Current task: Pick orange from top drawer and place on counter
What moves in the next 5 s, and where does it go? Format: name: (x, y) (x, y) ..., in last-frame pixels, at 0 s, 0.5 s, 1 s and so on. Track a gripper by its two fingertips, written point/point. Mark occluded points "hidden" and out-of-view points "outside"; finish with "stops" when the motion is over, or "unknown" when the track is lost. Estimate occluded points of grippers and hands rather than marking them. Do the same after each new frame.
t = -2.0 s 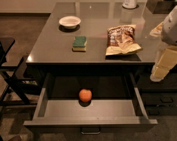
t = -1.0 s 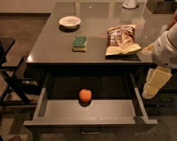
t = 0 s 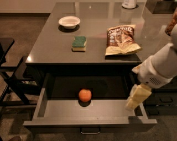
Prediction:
robot gripper: (128, 108)/(133, 70) (122, 110)/(130, 75) (113, 109)/(123, 77) (103, 106)/(114, 78) (98, 106)/(110, 80) (94, 108)/(108, 83) (89, 108)/(103, 85) (88, 108)/(103, 85) (85, 108)/(100, 87) (84, 107)/(98, 88) (83, 107)/(97, 87)

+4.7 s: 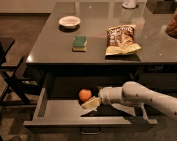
robot gripper: (83, 107)/(98, 88) (82, 107)/(97, 87) (82, 107)/(96, 86) (81, 107)/(95, 86) (80, 107)/(94, 86) (79, 107)/(94, 86) (78, 106)/(93, 85) (77, 106)/(92, 85) (77, 104)/(90, 86) (78, 101)/(87, 87) (79, 99)/(84, 88)

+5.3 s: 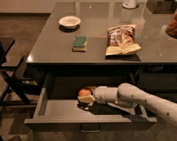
orange: (85, 94) (83, 94) (80, 91) (75, 88) (70, 84) (66, 81) (63, 76) (58, 69) (53, 60) (48, 53) (45, 48)
robot gripper: (79, 99)/(84, 88) (76, 98)/(82, 88) (73, 96)/(79, 85) (68, 93)/(74, 82) (63, 90)/(70, 78) (58, 87)/(65, 74) (54, 82)/(62, 69) (49, 75)/(57, 62) (44, 67)/(52, 54) (40, 58)/(47, 46) (37, 53)/(45, 41)

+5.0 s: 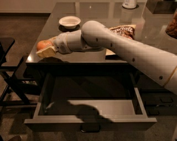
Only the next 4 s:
orange: (45, 48) (45, 47) (43, 45) (43, 47) stops
robot gripper: (37, 53)/(45, 41) (36, 52)/(44, 41) (35, 49)/(43, 39) (35, 52)/(43, 41) (35, 52)/(42, 41) (34, 52)/(42, 42) (34, 52)/(42, 42) (34, 54)/(44, 41) (34, 59)/(51, 39)

